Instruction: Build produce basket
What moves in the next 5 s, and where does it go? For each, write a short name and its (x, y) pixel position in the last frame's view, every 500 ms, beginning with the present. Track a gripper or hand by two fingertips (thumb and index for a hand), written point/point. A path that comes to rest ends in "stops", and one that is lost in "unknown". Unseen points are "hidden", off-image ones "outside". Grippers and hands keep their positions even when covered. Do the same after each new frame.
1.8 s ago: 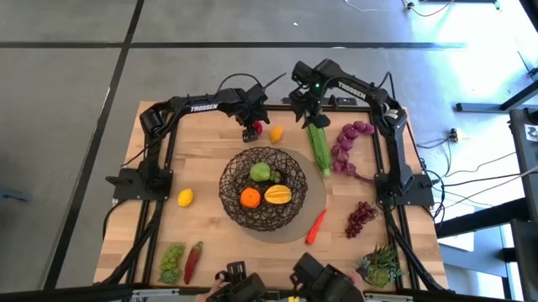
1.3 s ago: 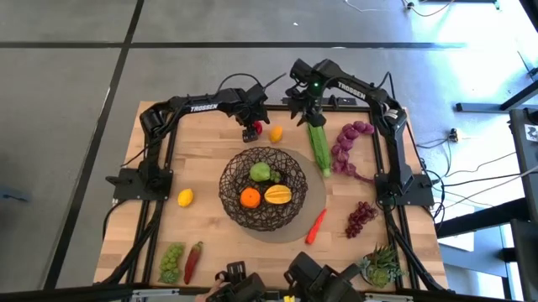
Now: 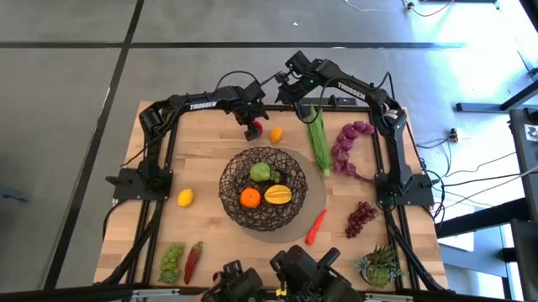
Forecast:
red apple: (256, 128) (256, 128) (256, 127) (256, 126) (256, 126) (256, 125) (251, 125) (244, 121) (242, 124) (241, 142) (244, 162)
robot's left gripper: (252, 120)/(257, 133) (252, 119)/(257, 134) (251, 120)/(256, 135) (250, 119)/(256, 134) (251, 121)/(256, 132) (250, 122)/(255, 131) (246, 122)/(250, 132) (239, 119)/(243, 129) (235, 121)/(240, 131) (236, 140)/(238, 151) (242, 158)/(241, 171)
robot's right gripper: (280, 111)/(276, 103) (280, 111)/(276, 103) (280, 110)/(275, 102) (280, 110)/(275, 102) (280, 110)/(275, 102) (280, 110)/(275, 102) (280, 110)/(275, 102) (279, 110)/(275, 102) (280, 113)/(276, 105) (289, 122)/(283, 114) (295, 133)/(287, 124)

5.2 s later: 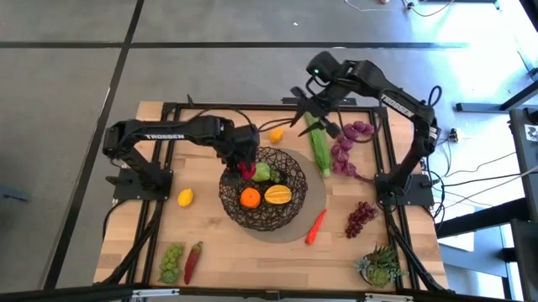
red apple: (246, 169) (250, 180) stops
robot's left gripper: (243, 163)/(242, 176) (246, 174)/(244, 186) (245, 175)/(245, 187) (244, 175)/(245, 187) (248, 175)/(249, 187) (247, 177)/(248, 189) (245, 169)/(247, 185) (248, 152)/(251, 168) (242, 139)/(251, 154) (217, 161)/(230, 173) (200, 178)/(211, 192)
robot's right gripper: (299, 137)/(290, 128) (304, 140)/(296, 131) (305, 140)/(297, 131) (305, 140)/(297, 131) (305, 140)/(297, 131) (305, 140)/(297, 131) (305, 140)/(297, 131) (305, 140)/(296, 131) (304, 139)/(296, 130) (308, 134)/(303, 124) (318, 123)/(317, 113)

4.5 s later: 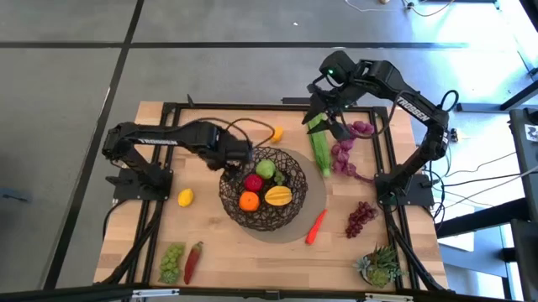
yellow lemon: (185, 197) hidden hidden hidden (185, 197) (186, 197) (187, 196) (188, 196) (189, 195) (198, 188) (219, 177)
robot's left gripper: (217, 161)/(230, 173) (200, 178)/(211, 192) (182, 189)/(194, 202) (171, 193)/(185, 204) (176, 197)/(190, 205) (175, 200)/(189, 207) (179, 197)/(193, 203) (180, 196)/(194, 202) (183, 200)/(192, 204) (191, 200)/(199, 205) (218, 177)/(226, 183)
robot's right gripper: (308, 134)/(303, 124) (318, 123)/(317, 113) (319, 123)/(317, 113) (318, 123)/(316, 112) (318, 124)/(316, 114) (316, 131)/(313, 121) stops

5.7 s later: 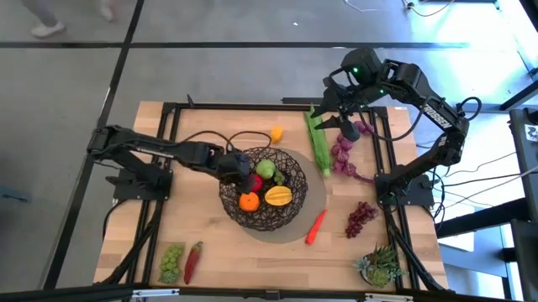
robot's left gripper: (240, 179)/(247, 183) (238, 184)/(246, 189) (237, 187)/(245, 191) (237, 186)/(246, 191) (237, 186)/(246, 191) (237, 183)/(247, 190) (238, 168)/(248, 175) (238, 147)/(247, 157) (239, 144)/(247, 155) (235, 134)/(244, 143) (231, 127)/(242, 134)
robot's right gripper: (314, 129)/(311, 118) (314, 129)/(310, 118) (314, 129)/(310, 118) (314, 129)/(310, 118) (314, 129)/(310, 118) (314, 128)/(310, 118) (314, 128)/(310, 118) (313, 128)/(310, 117) (305, 117)/(306, 107) (292, 116)/(292, 108) (285, 122)/(281, 115)

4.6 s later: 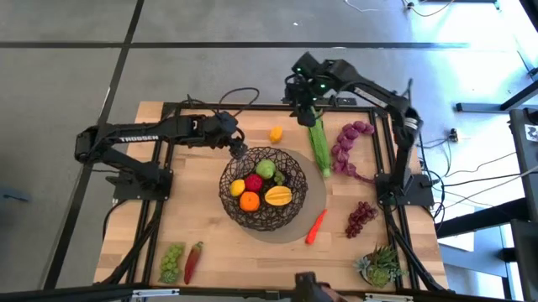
hand on the right: (323, 298)/(319, 287) (316, 292)/(311, 281) (309, 287)/(302, 275) (303, 281)/(293, 269) (300, 281)/(291, 269) (295, 281)/(285, 269) (294, 291)/(285, 281) outside outside outside outside
robot's right gripper: (290, 117)/(289, 108) (286, 124)/(282, 116) (286, 131)/(281, 124) (282, 132)/(277, 125) (280, 129)/(277, 125) (278, 130)/(274, 123) (276, 134)/(271, 126) (271, 132)/(266, 124) (279, 143)/(274, 136) (279, 150)/(273, 142) (281, 150)/(276, 143)

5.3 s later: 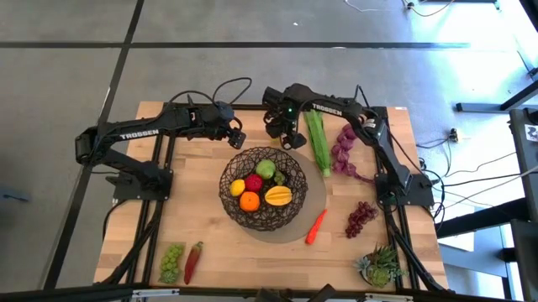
hand on the right: outside outside outside (286, 300)/(288, 292) (288, 295)/(281, 280) (293, 284)/(285, 270) (295, 284)/(286, 272) (296, 286)/(288, 275) (300, 294)/(293, 284) (298, 299)/(293, 286) outside
robot's right gripper: (283, 146)/(276, 139) (279, 145)/(272, 138) (282, 145)/(270, 133) (283, 146)/(271, 132) (280, 142)/(270, 128) (283, 138)/(274, 125) (281, 139)/(273, 127) (282, 143)/(275, 132) (280, 142)/(277, 134) (275, 130)/(274, 121) (275, 130)/(275, 120)

